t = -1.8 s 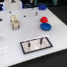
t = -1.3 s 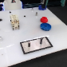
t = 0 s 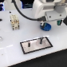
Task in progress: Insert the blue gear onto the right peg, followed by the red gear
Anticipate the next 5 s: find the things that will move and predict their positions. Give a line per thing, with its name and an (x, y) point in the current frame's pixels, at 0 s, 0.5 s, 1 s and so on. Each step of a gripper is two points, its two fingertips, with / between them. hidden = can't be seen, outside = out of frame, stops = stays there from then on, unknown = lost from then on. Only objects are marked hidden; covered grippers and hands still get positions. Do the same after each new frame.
large blue gear: (46, 27) (46, 27) (46, 27) (49, 27) (51, 25) (53, 24) (52, 25) (50, 30) (48, 36) (47, 38) (46, 36)
gripper: (40, 30)/(56, 28) (37, 33)/(53, 31) (37, 33)/(53, 31) (41, 32)/(51, 31) (43, 29)/(54, 28) (46, 27)/(58, 26) (43, 28)/(57, 26) (37, 33)/(53, 32) (36, 43)/(52, 41) (34, 45)/(50, 43) (34, 41)/(50, 40)

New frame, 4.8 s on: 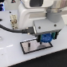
large blue gear: (46, 37) (46, 36) (45, 37) (44, 37) (44, 38) (44, 38) (44, 37) (44, 38) stops
gripper: (34, 43)/(50, 42) (34, 41)/(50, 40) (33, 43)/(48, 41) (32, 42)/(48, 41) (31, 43)/(47, 41) (31, 43)/(47, 42) (32, 43)/(48, 42) (31, 44)/(47, 42) (31, 44)/(47, 43) (31, 44)/(47, 42) (31, 44)/(47, 43)

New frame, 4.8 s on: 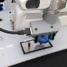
large blue gear: (44, 38) (43, 39) (42, 40) (41, 42) (41, 43) stops
gripper: (31, 44)/(47, 42) (30, 45)/(46, 43) (29, 49)/(44, 48) (29, 51)/(44, 49) (31, 44)/(50, 42) (31, 33)/(54, 31) (32, 23)/(52, 22) (36, 18)/(53, 17) (37, 18)/(52, 17) (37, 22)/(51, 21) (35, 24)/(49, 23)

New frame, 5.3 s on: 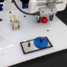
red gear: (44, 20) (45, 20) (48, 17) (51, 13) (53, 10) (56, 14) (59, 18) (57, 26) (53, 32) (48, 34) (46, 36)
gripper: (35, 24)/(49, 23) (39, 24)/(46, 23) (43, 17)/(50, 17) (45, 13)/(53, 12) (47, 11)/(55, 11) (50, 14)/(60, 13) (52, 19)/(62, 18) (49, 28)/(60, 27) (43, 36)/(54, 34) (38, 38)/(50, 37) (35, 41)/(47, 39)

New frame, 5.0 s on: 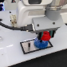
red gear: (46, 36) (44, 38) (45, 37) (45, 36) (44, 37) (43, 38) (44, 38) (44, 37) (44, 37) (44, 36) (43, 38)
gripper: (35, 41)/(47, 39) (34, 42)/(45, 41) (34, 41)/(45, 40) (34, 40)/(45, 39) (32, 43)/(43, 42) (32, 43)/(43, 42) (33, 42)/(44, 41) (34, 42)/(45, 40) (33, 42)/(44, 41) (34, 40)/(45, 39) (32, 44)/(43, 43)

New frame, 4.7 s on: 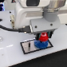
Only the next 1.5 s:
red gear: (44, 37) (43, 39) (42, 41) (42, 41)
gripper: (33, 41)/(44, 40) (31, 45)/(42, 44) (32, 46)/(42, 45) (32, 46)/(42, 45)

